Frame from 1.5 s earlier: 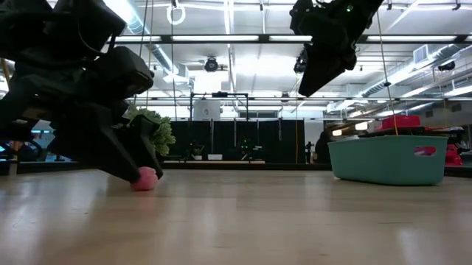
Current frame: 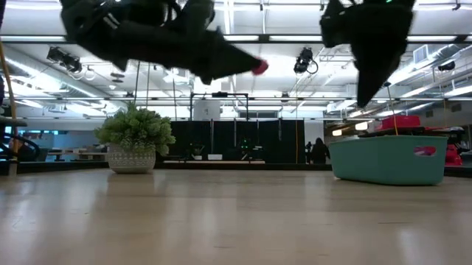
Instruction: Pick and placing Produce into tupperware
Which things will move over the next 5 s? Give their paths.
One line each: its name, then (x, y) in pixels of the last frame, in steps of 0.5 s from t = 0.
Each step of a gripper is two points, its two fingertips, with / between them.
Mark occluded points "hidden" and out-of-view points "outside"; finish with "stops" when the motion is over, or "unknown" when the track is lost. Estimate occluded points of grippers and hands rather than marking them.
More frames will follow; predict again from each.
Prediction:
robot's left gripper: (259, 66)/(260, 64) (299, 58)/(302, 55) (365, 113)/(369, 112) (365, 130)/(374, 128) (301, 76)/(304, 71) outside outside outside stops
robot's right gripper: (358, 106)/(359, 109) (376, 36)/(375, 46) outside outside outside (354, 15)/(356, 22) (339, 12)/(339, 23) (349, 35)/(345, 46) (354, 29)/(350, 40) (357, 22)/(353, 33) (368, 14)/(362, 26)

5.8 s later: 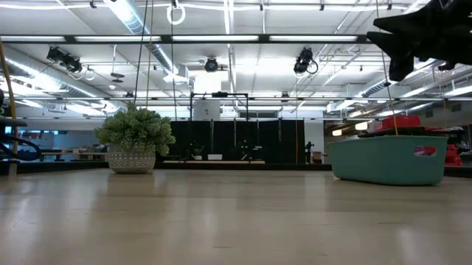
robot's left gripper: outside outside outside outside (135, 54)/(133, 45) (137, 74)/(137, 66) (135, 83)/(132, 76) (131, 102)/(128, 95) (131, 100)/(129, 94) (131, 86)/(128, 78) (130, 79)/(127, 72)
robot's right gripper: (374, 20)/(367, 32) (370, 38)/(364, 49) (370, 40)/(363, 52) stops

